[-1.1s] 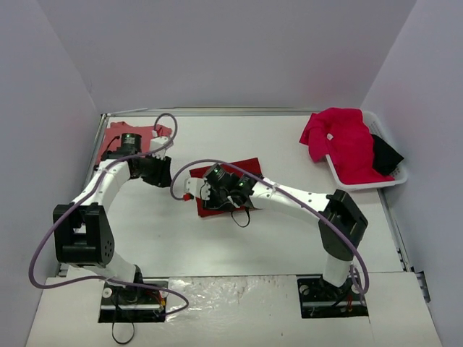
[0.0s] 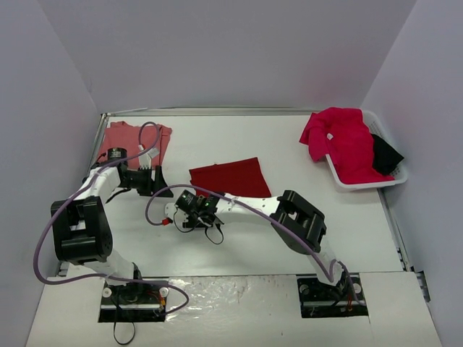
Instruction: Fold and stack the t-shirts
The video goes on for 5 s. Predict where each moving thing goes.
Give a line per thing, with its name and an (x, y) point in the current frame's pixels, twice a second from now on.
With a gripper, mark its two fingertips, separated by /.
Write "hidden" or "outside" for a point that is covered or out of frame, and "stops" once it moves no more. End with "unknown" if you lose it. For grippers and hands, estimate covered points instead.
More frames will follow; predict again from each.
dark red folded t-shirt: (230, 184) (232, 180) (236, 177) (237, 177) (237, 177) (237, 177) (237, 177) (232, 175) (221, 170) (202, 159) (185, 152)
left gripper: (173, 196)/(161, 168) (176, 194)/(163, 166) (179, 187)/(173, 162) (190, 180)/(185, 156) (200, 175)/(194, 152) (204, 174)/(198, 154) (205, 175)/(200, 159) (203, 175)/(199, 162) (200, 174)/(196, 167) (181, 158)/(183, 153) (163, 147)/(168, 144)
right gripper: (185, 226)/(210, 225) (189, 218)/(212, 217) (192, 206)/(214, 206) (192, 204)/(214, 204) (192, 203)/(214, 203) (189, 207)/(214, 207) (186, 212)/(213, 213) (218, 219)/(242, 218) (279, 214)/(292, 211) (278, 217)/(291, 213) (277, 220)/(290, 215)

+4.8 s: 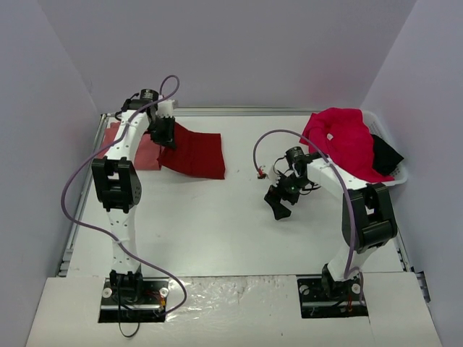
dark red folded t-shirt: (192, 153) (178, 151) (171, 152) (165, 147) (160, 144) (156, 143) (153, 141) (150, 140) (145, 142) (142, 144) (139, 147)
left gripper: (171, 149)/(176, 146) (155, 146)/(160, 143) (150, 144)/(155, 141) (147, 137)/(153, 134) (145, 131)/(150, 128) (143, 130)/(148, 127) (138, 128)/(144, 125) (133, 126)/(139, 124) (124, 131)/(130, 128) (119, 133)/(125, 131) (113, 135)/(120, 133)

